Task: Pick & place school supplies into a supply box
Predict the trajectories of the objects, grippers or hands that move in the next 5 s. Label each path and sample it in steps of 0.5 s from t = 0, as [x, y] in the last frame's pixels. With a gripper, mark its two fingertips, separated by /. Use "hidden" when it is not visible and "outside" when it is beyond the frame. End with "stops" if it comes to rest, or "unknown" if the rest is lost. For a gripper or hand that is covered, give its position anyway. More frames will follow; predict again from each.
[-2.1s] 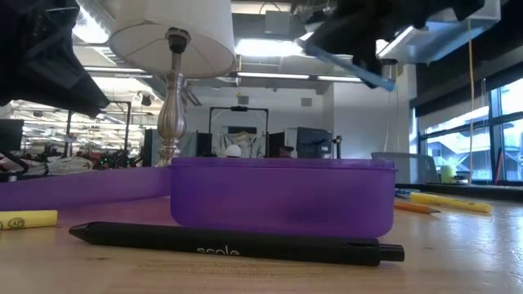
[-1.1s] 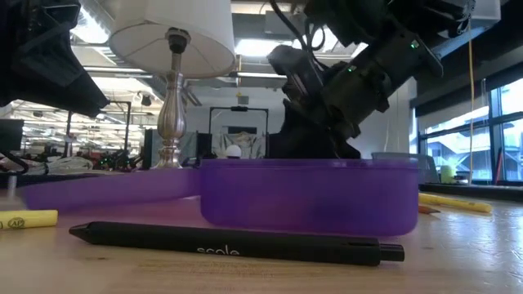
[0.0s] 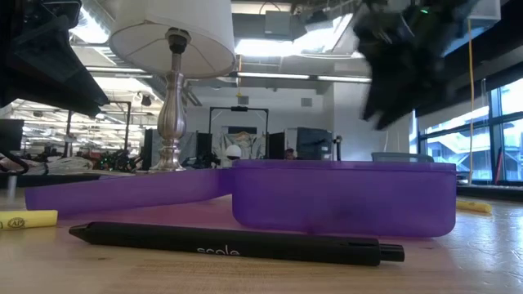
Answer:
purple plastic box with hinged lid: [263, 196] [263, 196] [263, 196] [263, 196] [263, 196] [263, 196] [266, 196] [276, 198] stops
yellow highlighter: [450, 203] [450, 203] [450, 203] [464, 200] [402, 139] hidden hidden hidden hidden hidden hidden
robot's left gripper: [100, 112]/[106, 103] [101, 112]/[105, 103] [101, 111]/[105, 103] [101, 112]/[105, 103] [101, 111]/[105, 103] [101, 111]/[105, 103] [101, 111]/[105, 103] [101, 111]/[105, 103] [98, 114]/[103, 105] [99, 113]/[103, 106] [108, 104]/[112, 97]
robot's right gripper: [366, 121]/[378, 130] [420, 166]/[434, 166] [420, 199]/[436, 200] [430, 205]/[434, 206] [373, 140]/[376, 143] [297, 116]/[300, 120] [305, 190]/[309, 193] [307, 183]/[315, 192] [365, 99]/[370, 110] outside/[517, 113] outside

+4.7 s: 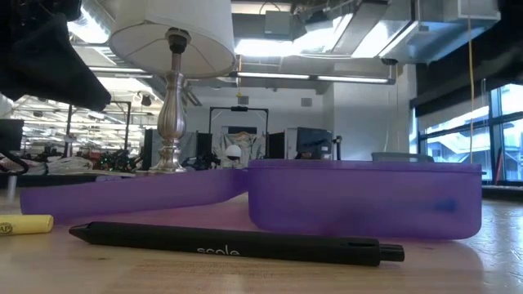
black pen: hidden hidden hidden hidden hidden hidden [331, 127] [314, 153] [289, 148] [306, 162] [335, 174]
robot's left gripper: [106, 107]/[109, 100] [108, 104]/[112, 97] [109, 104]/[112, 97] [112, 100]/[115, 93] [111, 101]/[115, 93] [103, 109]/[106, 101] [96, 114]/[98, 105] [89, 118]/[91, 110] [89, 119]/[91, 110] [83, 122]/[85, 113] [79, 125]/[80, 116]
robot's right gripper: outside outside outside outside outside [293, 32]/[294, 36] [291, 104]/[292, 106] [272, 134]/[274, 137] [238, 107]/[241, 111] [258, 126]/[262, 129] [296, 143]/[301, 146]

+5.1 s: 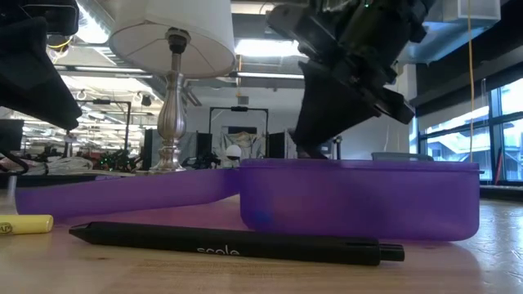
robot's left gripper: [78, 126]/[79, 117] [67, 130]/[68, 121] [80, 116]/[78, 105] outside outside outside outside outside outside outside outside
robot's right gripper: [297, 144]/[304, 148] [305, 149]/[318, 154] [386, 129]/[385, 130] [416, 103]/[411, 107] [418, 115]/[412, 117] [426, 84]/[419, 89] [420, 84]/[414, 88] stops

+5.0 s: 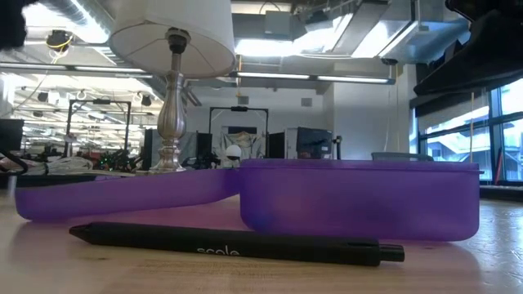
yellow highlighter: hidden [339, 91] [500, 194] [506, 212] [508, 220] [508, 220] [508, 219] [502, 203] [482, 131] [463, 60] [353, 89]
black pen with white logo: [237, 243] [236, 246] [237, 243] [242, 238] stops
robot's left gripper: outside [189, 44]/[189, 40] [260, 92]/[261, 92] [252, 86]/[252, 86] [258, 73]/[258, 73] [260, 81]/[260, 65] [258, 83]/[258, 60] [252, 78]/[250, 52] [232, 68]/[220, 30] [206, 53]/[180, 0] [178, 70]/[137, 26]
robot's right gripper: [422, 88]/[416, 92] [422, 88]/[416, 92] [422, 94]/[416, 98] [505, 96]/[490, 102] outside outside outside outside outside outside [375, 99]/[381, 106]

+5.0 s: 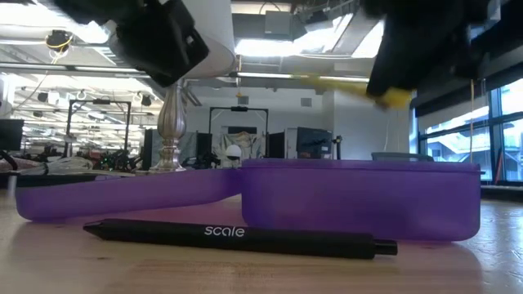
purple plastic box with hinged lid: [273, 198] [277, 198] [291, 199] [288, 198] [285, 198] [284, 196] [291, 194] stops
black pen with white logo: [241, 238] [241, 238] [241, 238] [242, 238] [242, 238] [247, 237] [259, 235] [257, 236] [256, 236] [250, 237] [249, 187]
orange pencil: hidden hidden hidden hidden hidden hidden [458, 206] [468, 206] stops
robot's left gripper: [178, 70]/[137, 26] [139, 67]/[68, 30] [150, 148]/[89, 143] [74, 144]/outside [60, 204]/outside [127, 220]/[82, 229] [147, 174]/[107, 171] [209, 120]/[166, 120] [226, 172]/[188, 184] [219, 242]/[189, 260] [186, 232]/[182, 234]
robot's right gripper: [375, 99]/[381, 106] [366, 205]/[376, 208] [358, 208]/[373, 212] [314, 122]/[325, 130] [506, 85]/[462, 119] [470, 200]/[447, 203] [445, 172]/[424, 178] [444, 171]/[423, 178] [446, 167]/[425, 176] [447, 165]/[427, 175] outside/[485, 131]

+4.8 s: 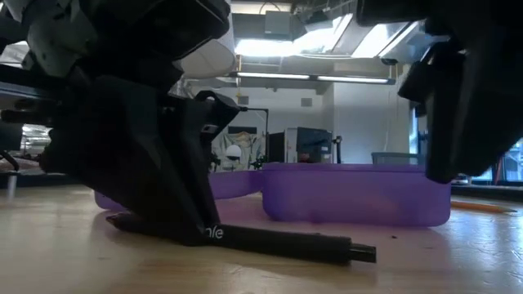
black pen with white logo: [242, 238] [261, 110] [286, 75] [307, 123] hidden hidden hidden hidden hidden hidden hidden
robot's left gripper: [198, 251]/[189, 256] [211, 147]/[208, 146] [305, 61]/[307, 58] [325, 114]/[328, 111] [322, 162]/[326, 159] [326, 155]/[334, 147] [328, 6]/outside [242, 22]/[239, 14] [196, 53]/[187, 43] [158, 24]/[143, 11] [155, 21]/[140, 8]
robot's right gripper: [469, 174]/[443, 181] [490, 27]/[470, 47] [475, 86]/[476, 85] [503, 128]/[503, 122] [518, 144]/[519, 137] [509, 152]/[509, 147] [464, 157]/[468, 151] [381, 160]/[387, 159] [367, 160]/[374, 159] [370, 163]/[378, 163] [377, 190]/[385, 189]

